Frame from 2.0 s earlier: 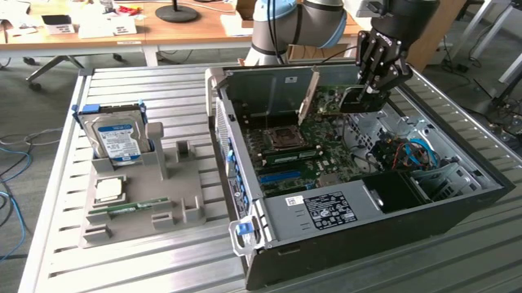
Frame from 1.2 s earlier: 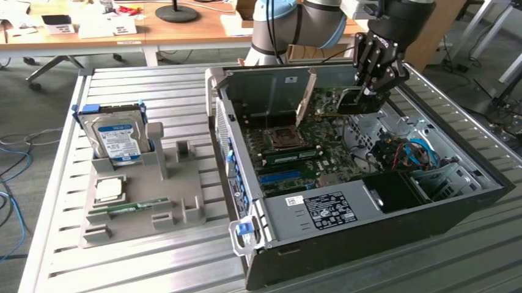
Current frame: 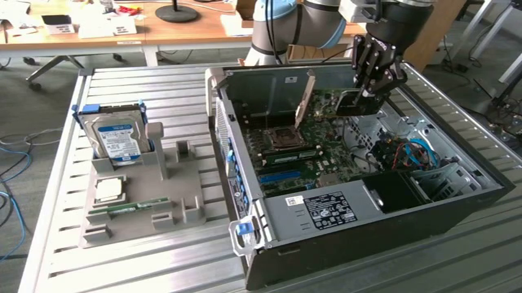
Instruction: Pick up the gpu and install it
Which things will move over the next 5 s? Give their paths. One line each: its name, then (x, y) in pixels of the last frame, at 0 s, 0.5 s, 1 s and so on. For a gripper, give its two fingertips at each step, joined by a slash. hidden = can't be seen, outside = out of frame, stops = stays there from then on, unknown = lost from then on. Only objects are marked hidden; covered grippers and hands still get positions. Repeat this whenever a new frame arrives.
graphics card: (340, 102) (339, 103) (338, 104) (338, 105) (337, 105) (336, 106) (334, 106) (332, 106) stops
gripper: (355, 97)/(359, 103) (355, 99)/(358, 105) (354, 100)/(358, 106) (354, 100)/(358, 106) (353, 100)/(357, 106) (352, 100)/(356, 107) (349, 101)/(353, 107) (347, 101)/(351, 107) stops

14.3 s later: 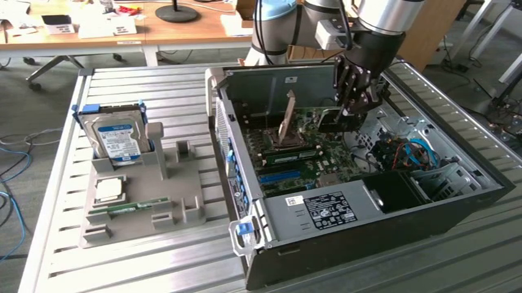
graphics card: (321, 120) (321, 121) (321, 122) (321, 123) (320, 124) (320, 125) (320, 126) (320, 127) stops
gripper: (337, 115)/(341, 121) (337, 116)/(340, 122) (336, 117)/(340, 123) (336, 117)/(340, 124) (337, 120)/(341, 126) (337, 122)/(340, 128) stops

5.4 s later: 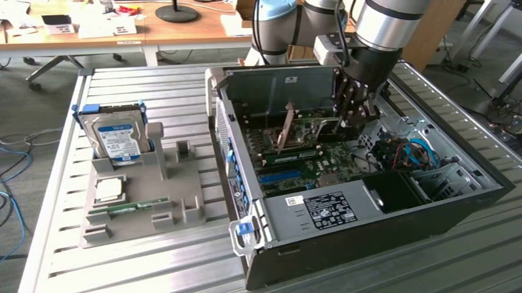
graphics card: (318, 130) (318, 131) (317, 132) (316, 133) (314, 135) (313, 136) (311, 137) (310, 138) (309, 140) stops
gripper: (336, 125)/(339, 132) (335, 126)/(339, 133) (335, 127)/(338, 134) (334, 128)/(337, 135) (332, 130)/(336, 136) (332, 131)/(335, 137) (331, 132)/(334, 138) (329, 133)/(332, 140) (327, 135)/(330, 142) stops

